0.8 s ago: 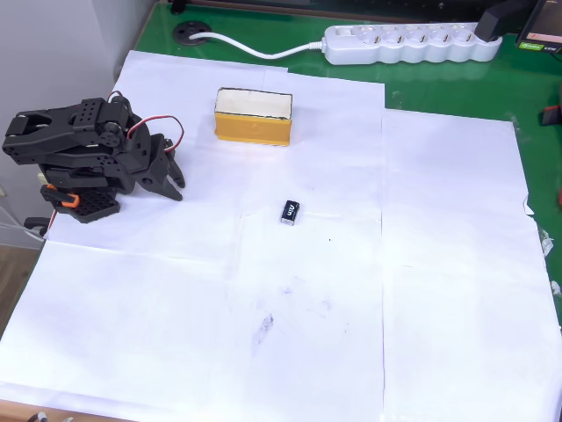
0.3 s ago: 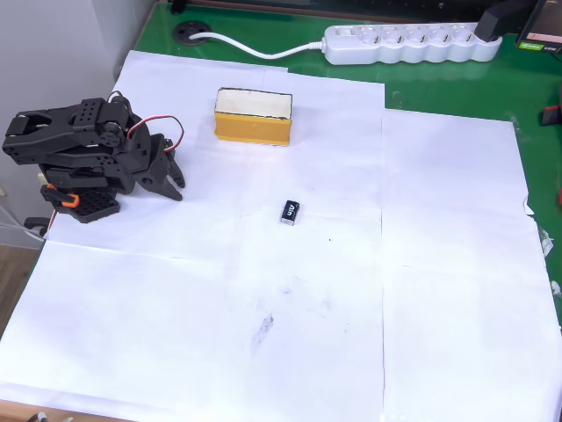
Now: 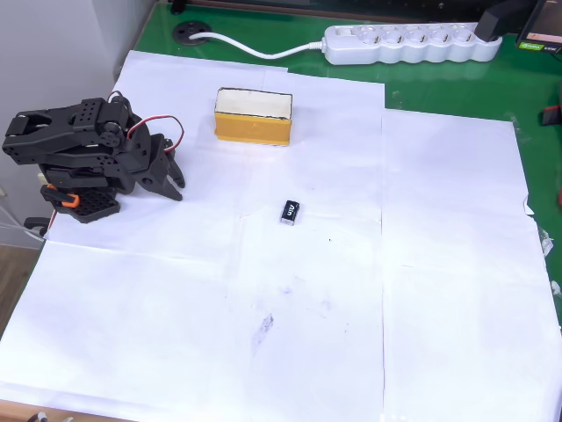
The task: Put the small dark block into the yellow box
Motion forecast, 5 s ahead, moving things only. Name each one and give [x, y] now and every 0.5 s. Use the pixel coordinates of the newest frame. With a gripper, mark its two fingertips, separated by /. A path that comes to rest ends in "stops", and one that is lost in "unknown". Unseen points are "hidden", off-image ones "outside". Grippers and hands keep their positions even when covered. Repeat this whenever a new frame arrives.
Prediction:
black robot gripper: [181, 200]/[184, 187] [181, 200]/[184, 187] [181, 200]/[184, 187] [181, 200]/[184, 186] [193, 191]/[207, 172] [224, 171]/[264, 143] [250, 175]/[298, 162] [270, 183]/[322, 181] [271, 199]/[321, 201] [273, 210]/[322, 213] [274, 215]/[322, 218]

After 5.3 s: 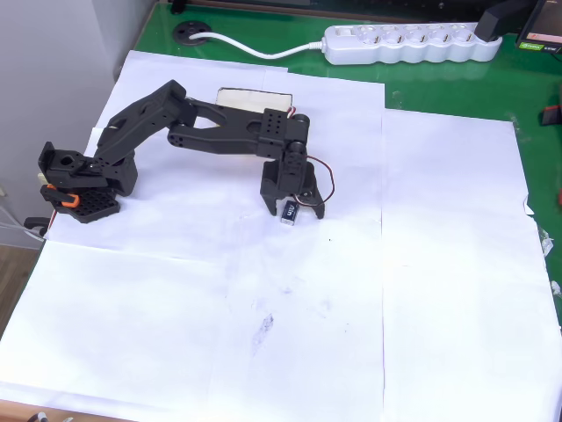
small dark block: [290, 212] [290, 212] [288, 212] [294, 200] [294, 123] [259, 86] [254, 92] [259, 104] [264, 116] stops
black robot gripper: [274, 215]/[321, 218] [278, 214]/[304, 217] [280, 215]/[297, 216] [286, 206]/[302, 205] [288, 132]/[304, 121] [254, 96]/[262, 82] [248, 97]/[254, 82] [252, 104]/[257, 88] [256, 110]/[260, 94] [237, 135]/[240, 121] [212, 164]/[215, 153]

